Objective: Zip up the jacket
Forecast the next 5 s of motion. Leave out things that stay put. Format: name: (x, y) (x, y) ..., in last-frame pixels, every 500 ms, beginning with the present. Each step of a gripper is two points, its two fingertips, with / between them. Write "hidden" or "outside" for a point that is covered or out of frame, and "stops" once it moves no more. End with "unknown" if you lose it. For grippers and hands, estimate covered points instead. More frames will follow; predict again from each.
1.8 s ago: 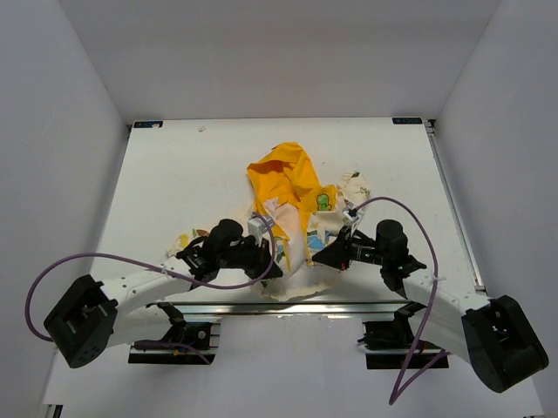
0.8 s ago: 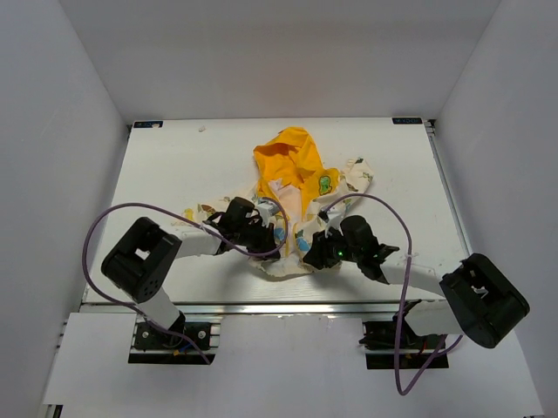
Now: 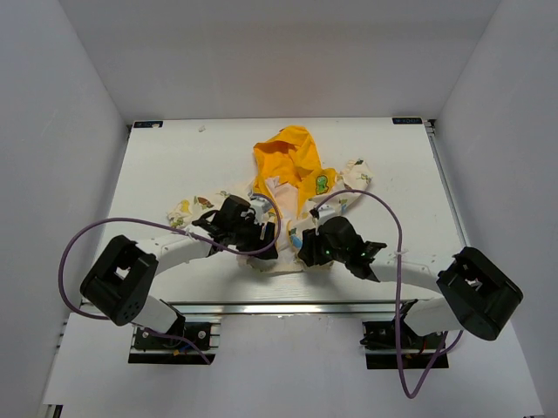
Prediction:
robot's left gripper: (261, 250)/(277, 255) (257, 248)/(271, 252) (261, 246)/(272, 249) (265, 247)/(269, 247) (267, 245)/(269, 246) (272, 232)/(273, 233) (276, 240)/(277, 241) (279, 240)/(280, 241) (279, 241)/(280, 242) (280, 241)/(281, 241) (282, 245)/(283, 245)
robot's right gripper: (299, 254)/(310, 249) (296, 255)/(308, 251) (294, 254)/(306, 249) (295, 258)/(305, 254) (299, 253)/(299, 253) (292, 235)/(292, 235) (297, 237)/(297, 237) (294, 243)/(294, 243) (293, 240)/(293, 240) stops

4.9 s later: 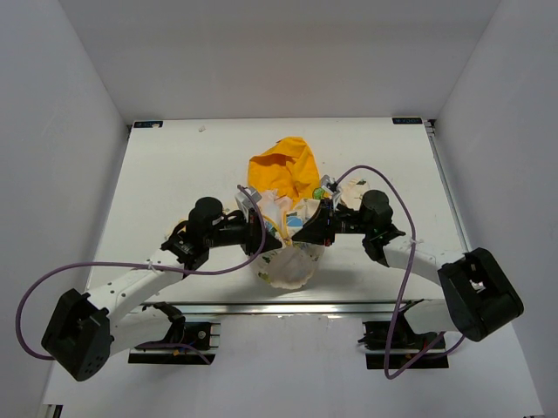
robot's left gripper: (281, 243)/(282, 244) (284, 248)/(284, 249) (285, 258)/(286, 258) (285, 268)/(286, 269) stops
robot's right gripper: (291, 236)/(291, 236) (292, 236)/(292, 236) (291, 238)/(294, 234) (293, 249)/(308, 235) (294, 271)/(308, 259) (289, 272)/(299, 266) (288, 273)/(299, 269) (286, 273)/(295, 270) (287, 268)/(294, 266) (288, 264)/(291, 263) (289, 262)/(289, 262)

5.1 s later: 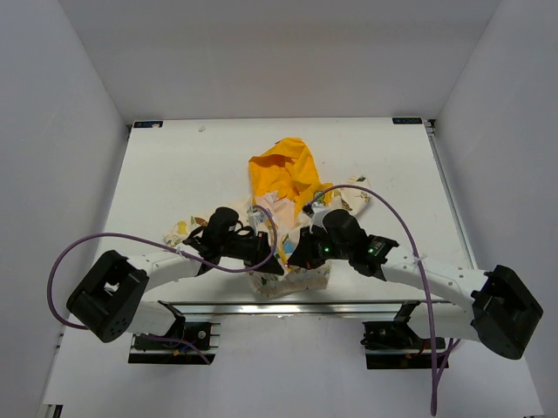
robot's left gripper: (283, 272)/(284, 272) (282, 268)/(283, 269) (278, 263)/(285, 264) (254, 228)/(275, 239) (255, 224)/(280, 241) (261, 225)/(283, 242) (279, 228)/(281, 230) (279, 229)/(279, 229) (273, 239)/(273, 239) (274, 265)/(274, 265) (262, 285)/(280, 296)
robot's right gripper: (288, 261)/(288, 261) (288, 254)/(288, 254) (288, 245)/(288, 245) (283, 232)/(283, 232) (282, 219)/(282, 219) (286, 217)/(286, 217) (286, 218)/(286, 218) (290, 211)/(290, 211) (286, 181)/(286, 181) (290, 135)/(290, 135) (303, 144)/(303, 144)

